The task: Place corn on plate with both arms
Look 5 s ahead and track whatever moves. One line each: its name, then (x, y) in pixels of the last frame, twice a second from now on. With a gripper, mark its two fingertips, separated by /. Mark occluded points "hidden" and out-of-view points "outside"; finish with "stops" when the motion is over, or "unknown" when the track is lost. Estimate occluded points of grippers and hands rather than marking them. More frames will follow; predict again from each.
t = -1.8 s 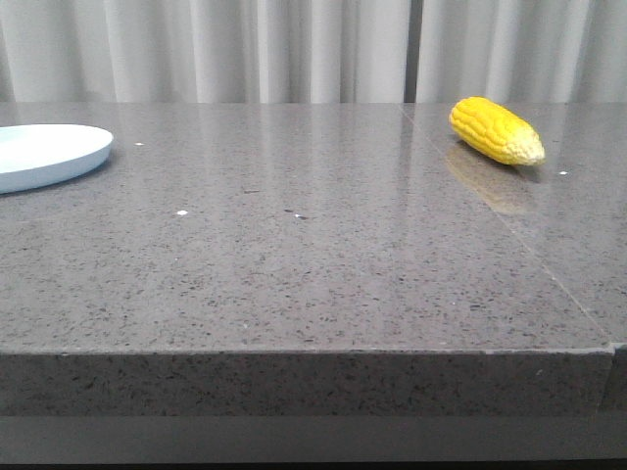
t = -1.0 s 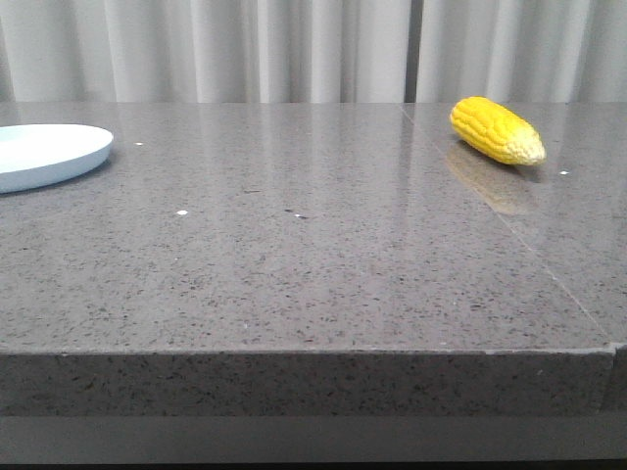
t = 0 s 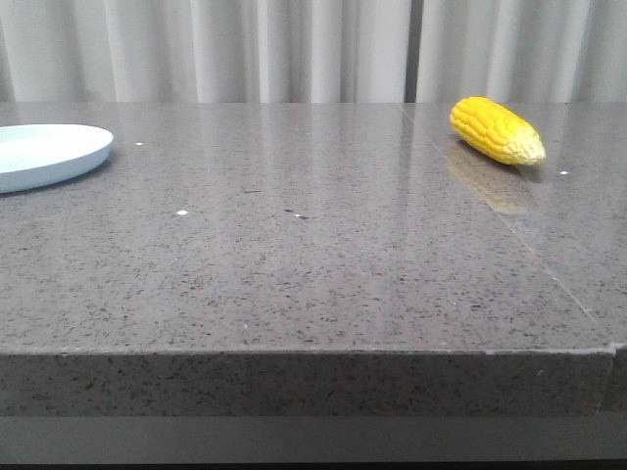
light blue plate: (4, 158) (4, 158) (4, 158) (4, 158) (4, 158) (4, 158) (28, 149) (173, 102) (292, 142) (310, 169) (307, 178)
robot's left gripper: outside outside outside outside outside outside outside (89, 18)/(90, 18) (224, 79)/(225, 79) (201, 111)/(234, 105) outside

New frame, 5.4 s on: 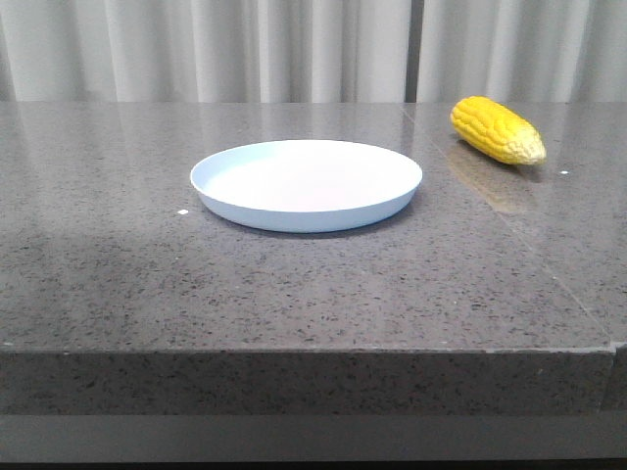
yellow corn cob: (497, 131) (497, 131) (497, 131) (497, 131) (499, 131) (490, 89) (419, 9) (311, 68) (308, 160) stops
robot's right gripper: outside outside outside (502, 81)/(568, 79) (462, 143)/(517, 138) (476, 127)/(513, 123) outside (275, 107)/(319, 105) (269, 170)/(335, 168) outside outside

